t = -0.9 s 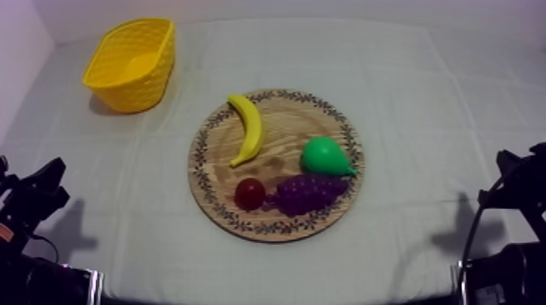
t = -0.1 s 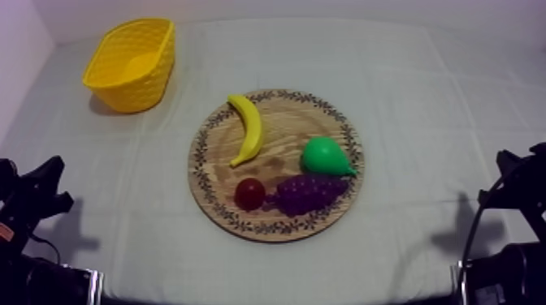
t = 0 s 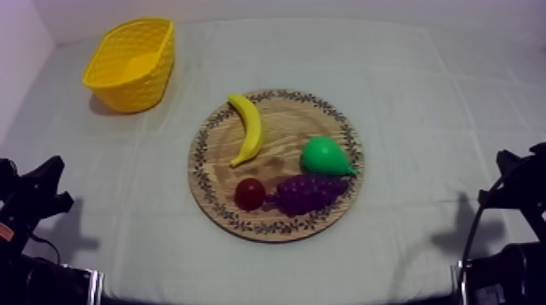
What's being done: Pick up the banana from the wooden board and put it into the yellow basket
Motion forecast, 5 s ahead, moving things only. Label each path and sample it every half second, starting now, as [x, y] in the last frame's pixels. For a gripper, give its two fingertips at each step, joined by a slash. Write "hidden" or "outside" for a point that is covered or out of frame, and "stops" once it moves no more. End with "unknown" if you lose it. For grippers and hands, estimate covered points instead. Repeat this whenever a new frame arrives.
robot's left gripper: [62, 162]/[62, 162] [62, 162]/[62, 162] [61, 161]/[61, 161] [61, 162]/[61, 162] [54, 141]/[54, 141] [69, 52]/[69, 52] [158, 24]/[158, 24] [200, 63]/[200, 62] [204, 94]/[224, 88] [209, 104]/[248, 94] [216, 114]/[251, 107]

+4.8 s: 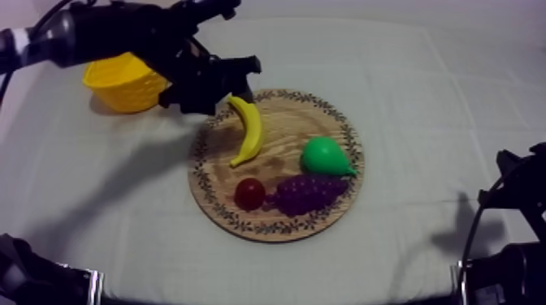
yellow toy banana: [251, 130] [251, 131] [248, 122] [232, 74] [203, 55] [167, 54] [131, 54] [133, 60] stops
robot's left gripper: [214, 112]/[251, 103] [230, 120]/[261, 116] [241, 136]/[265, 136] [239, 105]/[261, 106] [154, 24]/[175, 19] [114, 49]/[133, 43] [130, 63]/[147, 58] [131, 61]/[151, 56] [129, 46]/[131, 46] [99, 55]/[99, 55] [57, 127]/[58, 127]

